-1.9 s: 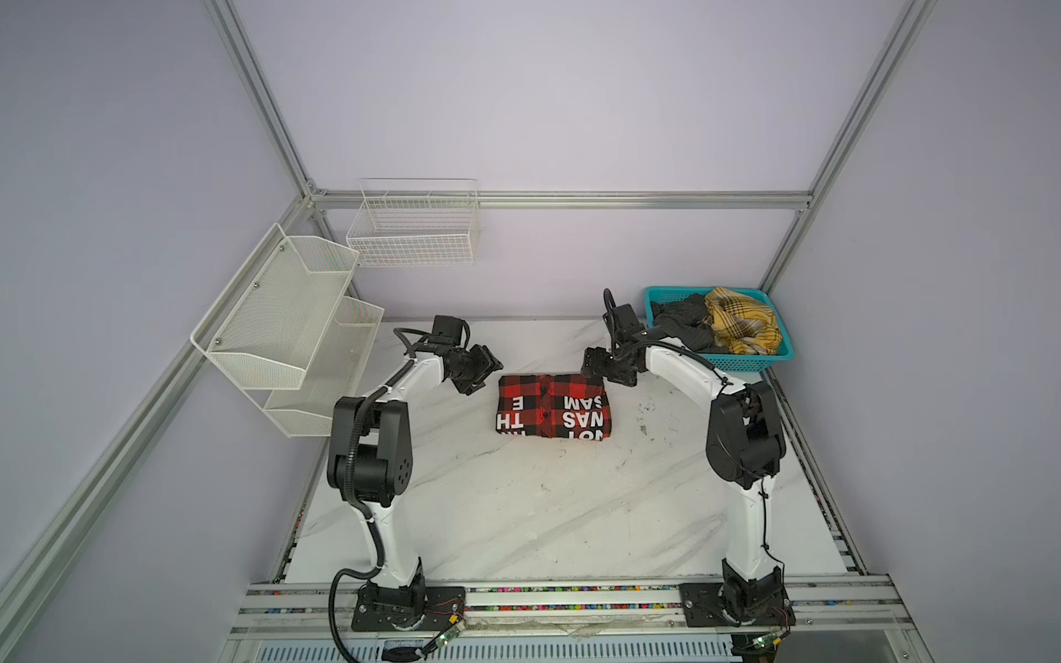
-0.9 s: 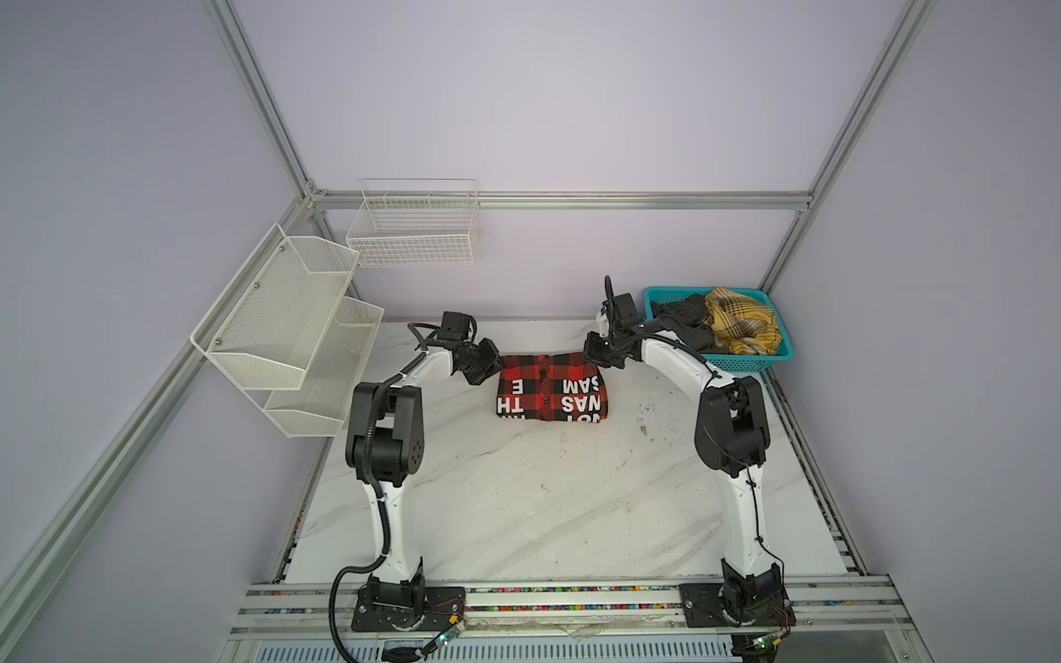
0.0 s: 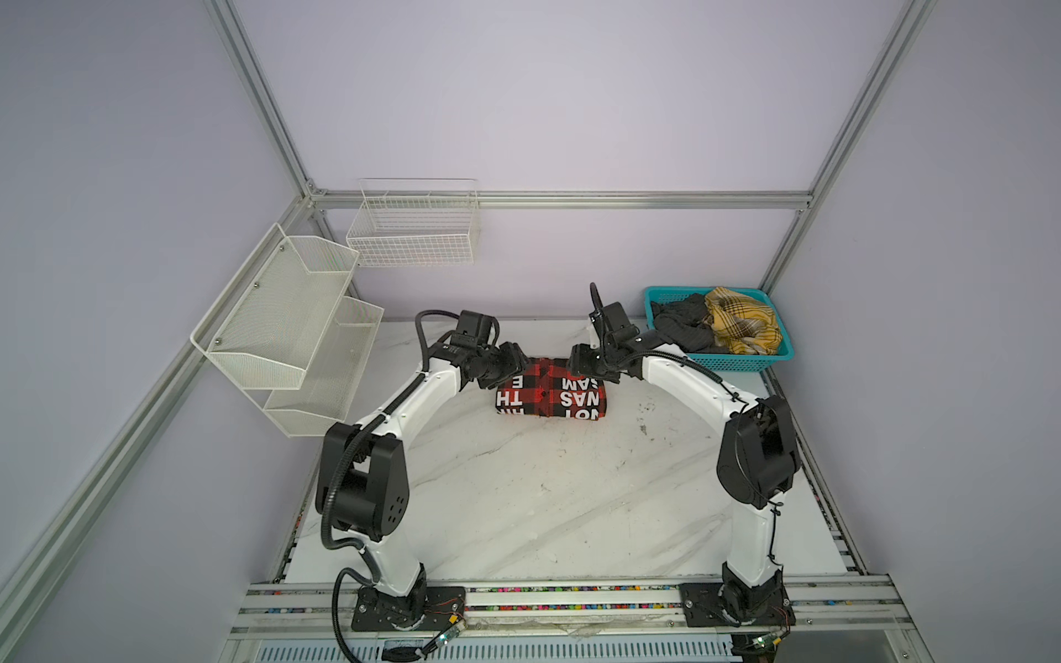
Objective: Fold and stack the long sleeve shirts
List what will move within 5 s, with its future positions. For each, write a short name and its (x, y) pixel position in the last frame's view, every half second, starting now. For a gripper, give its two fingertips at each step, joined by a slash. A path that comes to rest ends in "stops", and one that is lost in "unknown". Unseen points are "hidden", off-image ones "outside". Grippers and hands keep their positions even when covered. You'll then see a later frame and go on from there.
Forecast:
red and black plaid shirt: (550, 388) (550, 388) (550, 388) (559, 444) (561, 458) stops
robot's left gripper: (510, 372)/(529, 362) (482, 407)/(502, 392) (503, 404)/(509, 398) (510, 468)/(519, 462) (493, 452)/(509, 438) (508, 434)/(509, 434) (503, 430)/(513, 423) (528, 409)/(540, 403) (537, 441)/(546, 437) (523, 425)/(541, 417) (525, 471)/(535, 466)
robot's right gripper: (569, 366)/(589, 369) (582, 375)/(606, 381) (582, 396)/(593, 400) (591, 449)/(600, 451) (604, 426)/(622, 433) (608, 430)/(608, 430) (600, 419)/(606, 422) (592, 421)/(595, 421) (601, 460)/(601, 460) (603, 443)/(606, 443) (599, 474)/(602, 475)

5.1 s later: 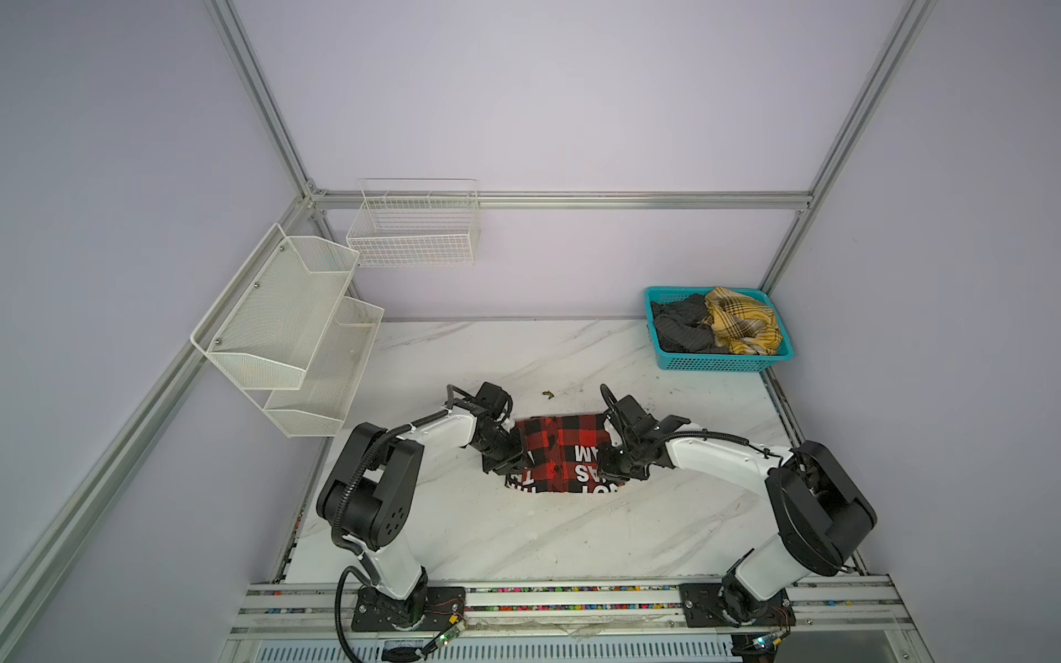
robot's left gripper: (524, 471)/(534, 465) (527, 424)/(537, 418) (531, 430)/(539, 425) (544, 414)/(551, 410) (549, 448)/(554, 445) (537, 441)/(552, 431) (474, 455)/(495, 430) (485, 464)/(505, 436) (514, 455)/(528, 433) (534, 448)/(544, 433) (536, 446)/(540, 440)
robot's right gripper: (598, 473)/(600, 473) (569, 412)/(572, 413) (564, 431)/(566, 432) (553, 447)/(555, 447) (557, 482)/(559, 483) (570, 438)/(574, 439) (594, 440)/(598, 441) (598, 445)/(600, 446) (594, 439)/(596, 439) stops

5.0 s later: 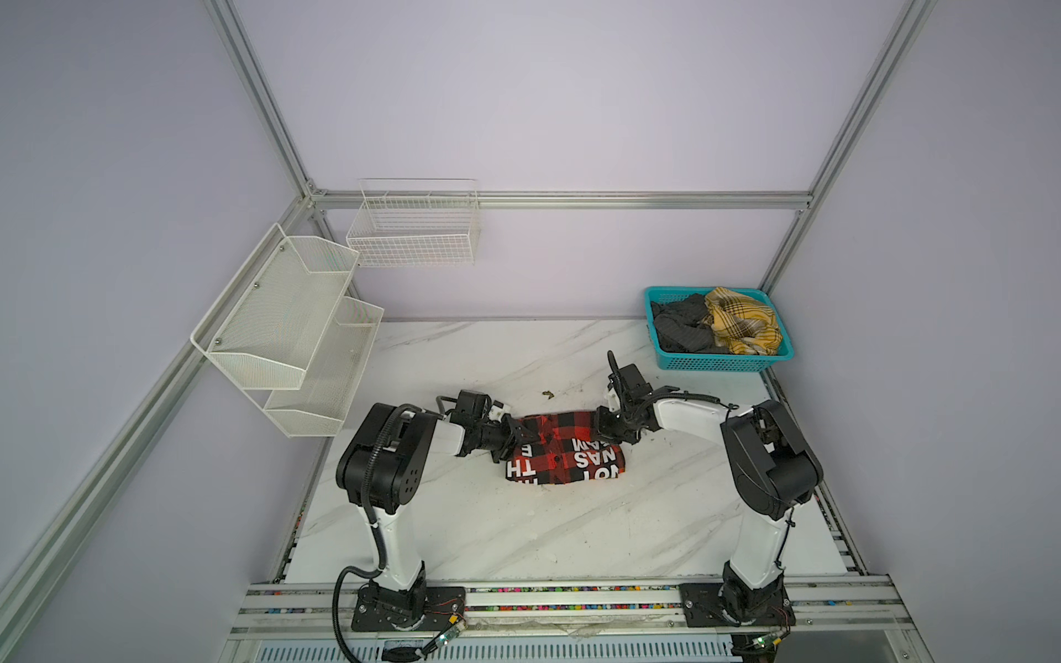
red and black plaid shirt: (564, 448) (562, 448) (560, 448) (485, 409) (450, 417) (473, 449) (481, 457) (481, 457) (489, 467) (503, 468) (513, 466)
robot's left gripper: (536, 446)/(540, 440) (534, 444)/(536, 441) (532, 445)/(535, 442) (467, 400)/(470, 398) (436, 409)/(440, 411) (563, 420)/(599, 421) (405, 444)/(435, 421) (428, 442)/(448, 424) (438, 468)/(456, 449) stops
robot's right gripper: (593, 437)/(594, 438) (604, 415)/(605, 415) (611, 434)/(613, 435) (610, 425)/(612, 425) (624, 418)/(626, 419) (651, 408)/(666, 414) (564, 449)/(583, 450) (517, 435)/(533, 436) (523, 452)/(536, 452) (548, 445)/(548, 445) (561, 451)/(567, 452)

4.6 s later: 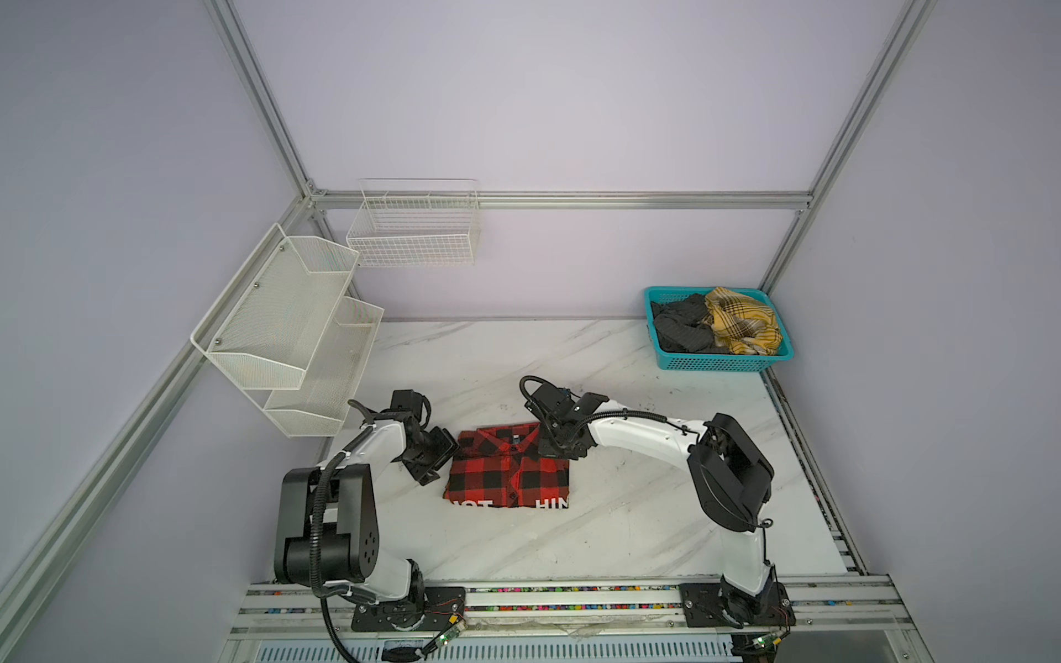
robot's left gripper: (441, 475)/(461, 454) (450, 464)/(467, 449) (483, 469)/(492, 462) (490, 472)/(498, 466) (490, 466)/(499, 459) (508, 444)/(512, 440) (516, 449)/(518, 448) (519, 451)/(519, 450) (503, 443)/(507, 440) (487, 465)/(490, 463) (494, 471)/(495, 470)
robot's right gripper: (554, 449)/(554, 449) (562, 447)/(570, 448) (566, 439)/(581, 440) (561, 466)/(569, 467) (566, 463)/(572, 464) (559, 432)/(563, 433) (568, 444)/(571, 445) (568, 449)/(571, 449) (558, 453)/(563, 453) (558, 483)/(561, 483) (564, 484)/(566, 484)

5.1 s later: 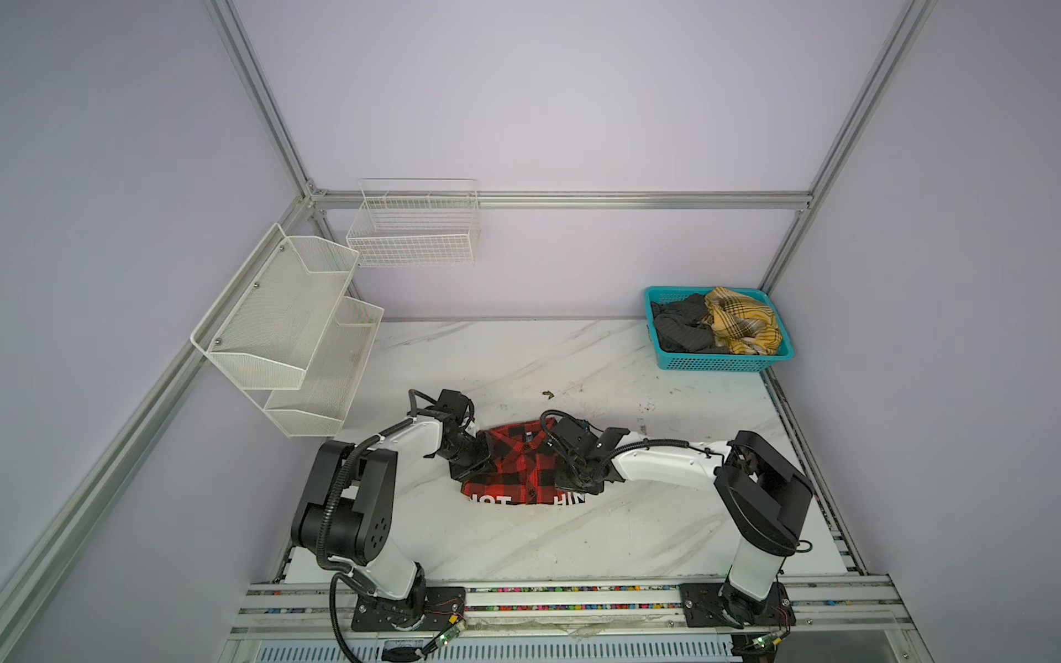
robot's left gripper: (496, 470)/(497, 470) (494, 449)/(503, 444) (442, 431)/(462, 417) (443, 474)/(468, 449) (445, 500)/(469, 468) (464, 507)/(481, 475) (466, 499)/(482, 470) (464, 503)/(481, 471) (471, 499)/(485, 470) (483, 492)/(496, 467) (485, 490)/(498, 465)
robot's right gripper: (566, 482)/(568, 482) (577, 459)/(579, 459) (573, 427)/(580, 429) (556, 433)/(564, 434) (548, 435)/(556, 436) (550, 441)/(559, 442) stops

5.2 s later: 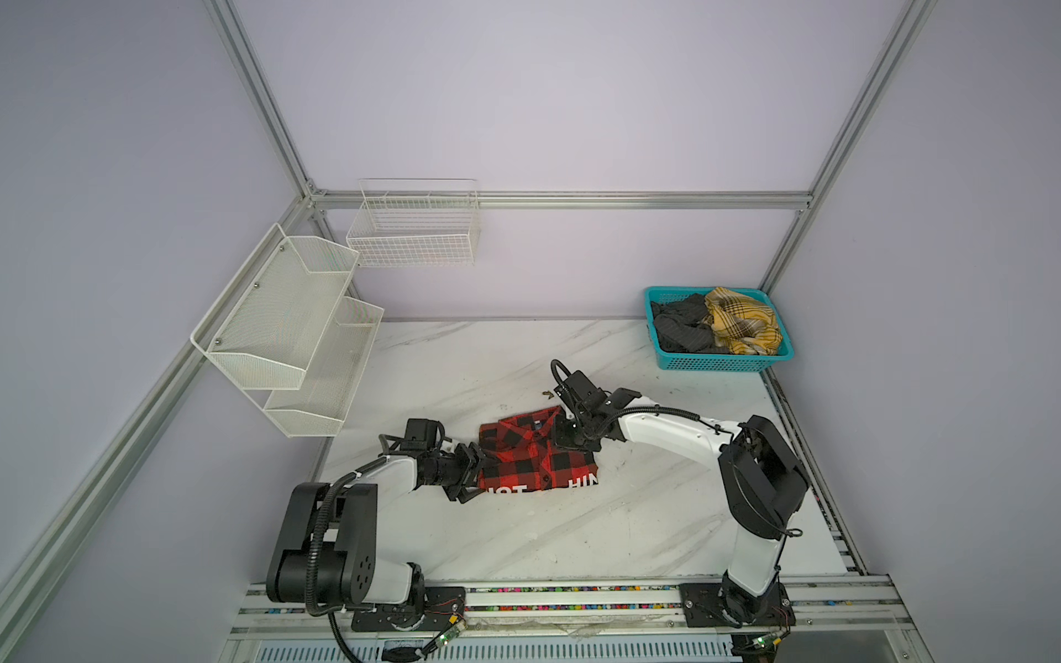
red and black plaid shirt: (535, 451) (535, 451) (537, 451) (540, 449) (517, 419) (484, 382) (463, 365) (457, 365) stops
robot's left gripper: (487, 488)/(500, 463) (484, 486)/(495, 462) (488, 484)/(496, 468) (491, 476)/(494, 469) (484, 435)/(484, 435) (437, 387)/(437, 386) (415, 373)/(415, 373) (401, 378)/(424, 366) (451, 347)/(469, 339) (478, 357)/(484, 354) (460, 362)/(465, 360)
robot's right gripper: (552, 444)/(561, 445) (553, 443)/(562, 444) (558, 448)/(567, 449) (560, 436)/(569, 438) (574, 420)/(584, 424) (582, 416)/(592, 419) (590, 417)/(599, 421) (593, 416)/(602, 420) (596, 417)/(605, 421) stops

